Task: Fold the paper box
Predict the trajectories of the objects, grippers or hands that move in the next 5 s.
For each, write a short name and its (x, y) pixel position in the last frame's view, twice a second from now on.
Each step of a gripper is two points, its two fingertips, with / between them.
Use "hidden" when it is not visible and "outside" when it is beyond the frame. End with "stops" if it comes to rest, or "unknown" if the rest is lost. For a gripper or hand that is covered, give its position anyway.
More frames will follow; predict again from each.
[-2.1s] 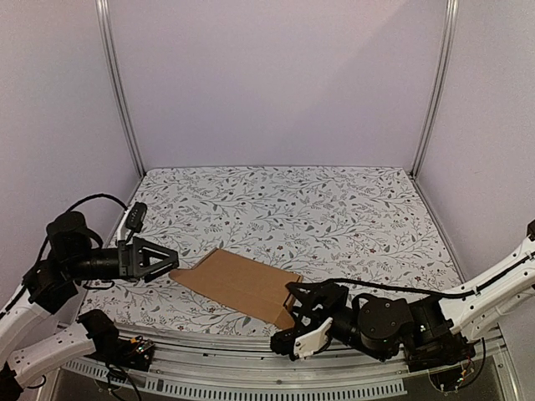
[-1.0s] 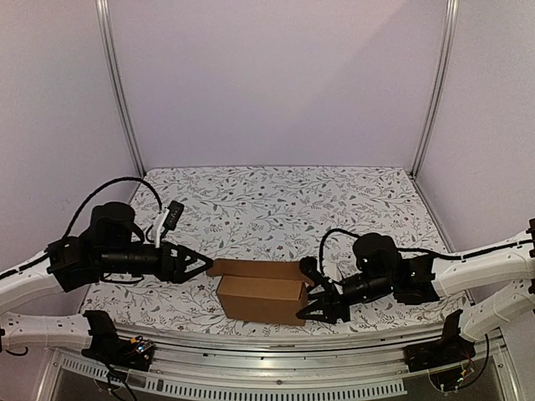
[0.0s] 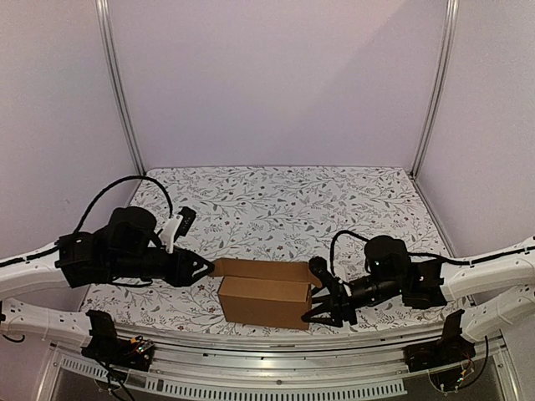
robot's left gripper: (204, 264)/(213, 268) (207, 266)/(216, 269) (211, 268)/(218, 270) (215, 268)/(219, 270) (218, 268)/(221, 270) (219, 270)/(222, 271) (221, 272)/(222, 273) (223, 273)/(223, 273) (224, 269)/(224, 269) (225, 268)/(225, 268) (228, 274)/(228, 274)

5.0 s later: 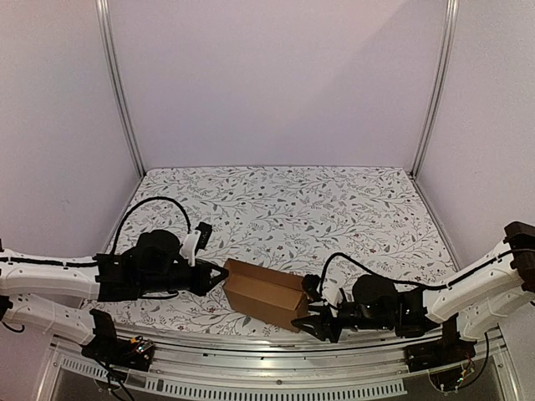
brown cardboard box: (265, 296) (267, 296) (265, 297) (265, 297) (265, 297) (265, 297) (264, 297) (264, 297) (267, 298) (271, 297) (278, 293)
robot's left gripper: (228, 274)/(228, 274) (233, 276)/(233, 276) (228, 278)/(228, 278) (227, 278)/(227, 278) (226, 278)/(226, 278) (224, 277)/(224, 277) (225, 278)/(225, 278) (226, 281)/(226, 281) (228, 283)/(228, 283) (234, 282)/(234, 282) (241, 282)/(241, 282)
robot's right gripper: (293, 319)/(301, 304) (294, 319)/(302, 304) (292, 319)/(301, 304) (292, 319)/(301, 304) (292, 319)/(301, 304) (292, 318)/(301, 304) (292, 318)/(300, 303) (292, 317)/(300, 303) (291, 312)/(308, 291) (308, 306)/(329, 280) (346, 285)/(369, 266)

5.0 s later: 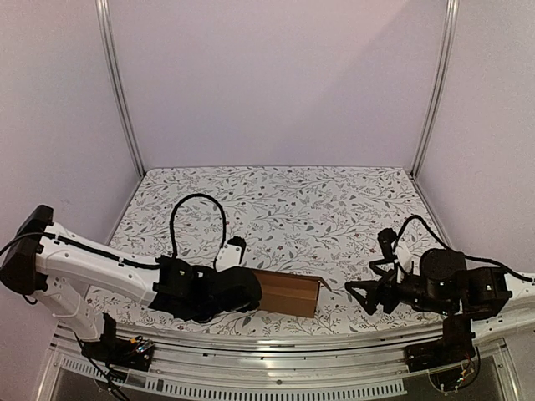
robot's right gripper: (346, 285)/(369, 266) (326, 278)/(343, 265) (321, 283)/(332, 273) (324, 282)/(329, 277) (329, 283)/(331, 281) (326, 287)/(326, 287) (320, 288)/(320, 288) (318, 289)/(318, 289) (316, 288)/(316, 288) stops

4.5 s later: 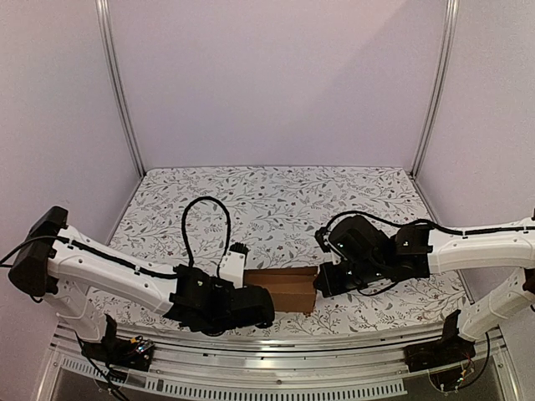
brown cardboard box: (278, 290) (278, 290) (279, 291) (281, 292) (283, 292) (284, 292) (282, 289) (281, 290) (281, 292) (278, 298) (272, 301)
robot's left gripper: (239, 286)/(239, 286) (239, 285)/(239, 285) (239, 285)/(239, 285) (244, 286)/(244, 286) (242, 286)/(245, 287) (238, 291)/(253, 297) (243, 288)/(259, 296) (258, 260)/(258, 260) (262, 268)/(262, 268) (261, 280)/(261, 280) (254, 262)/(254, 262)

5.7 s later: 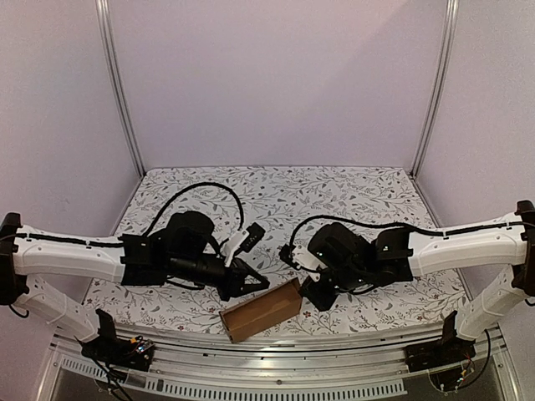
brown cardboard box: (262, 311) (256, 314) (252, 313) (251, 310) (253, 307) stops
robot's left gripper: (268, 284)/(268, 284) (269, 298)/(269, 298) (273, 306)/(273, 306) (274, 306)/(274, 306) (277, 302)/(277, 302) (280, 302)/(280, 302) (280, 303)/(280, 303) (279, 301)/(279, 301) (256, 272)/(256, 272) (223, 297)/(223, 297) (220, 296)/(220, 296)
robot's right gripper: (301, 294)/(301, 294) (291, 292)/(291, 292) (289, 294)/(291, 290) (290, 305)/(300, 287) (294, 272)/(295, 271) (283, 285)/(283, 285) (279, 285)/(279, 285) stops

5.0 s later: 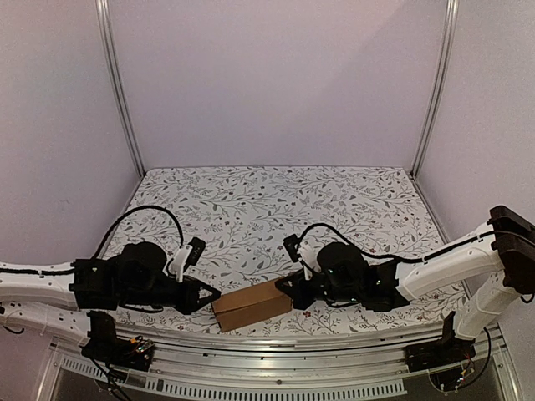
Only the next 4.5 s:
brown cardboard box: (252, 304) (254, 304) (256, 304) (257, 304) (257, 304) (257, 304) (257, 300) (257, 297) (262, 296) (267, 292)
robot's left gripper: (219, 294)/(219, 294) (218, 306)/(218, 306) (220, 303)/(220, 303) (223, 269)/(224, 270) (233, 269)/(233, 269) (242, 287)/(242, 287) (244, 287)/(244, 287) (235, 285)/(235, 285) (242, 293)/(242, 293) (259, 286)/(259, 286)
robot's right gripper: (277, 286)/(277, 286) (276, 287)/(276, 287) (276, 286)/(276, 286) (289, 286)/(289, 286) (296, 313)/(296, 313) (288, 315)/(288, 315) (278, 283)/(278, 283) (276, 278)/(276, 278) (278, 302)/(278, 302) (273, 306)/(273, 306)

